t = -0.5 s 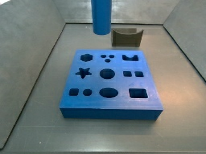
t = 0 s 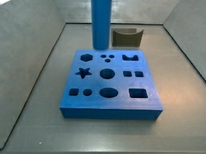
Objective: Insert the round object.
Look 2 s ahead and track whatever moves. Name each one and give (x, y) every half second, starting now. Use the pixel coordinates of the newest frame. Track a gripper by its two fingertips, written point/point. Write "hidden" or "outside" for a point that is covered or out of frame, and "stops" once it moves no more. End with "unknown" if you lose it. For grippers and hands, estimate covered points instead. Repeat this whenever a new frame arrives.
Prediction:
blue cylindrical peg: (101, 15) (102, 44) (106, 46) (107, 54) (108, 59)
robot gripper: outside (90, 34)/(113, 35) (94, 37)/(117, 38) (96, 45)/(118, 46) (97, 50)/(119, 51)

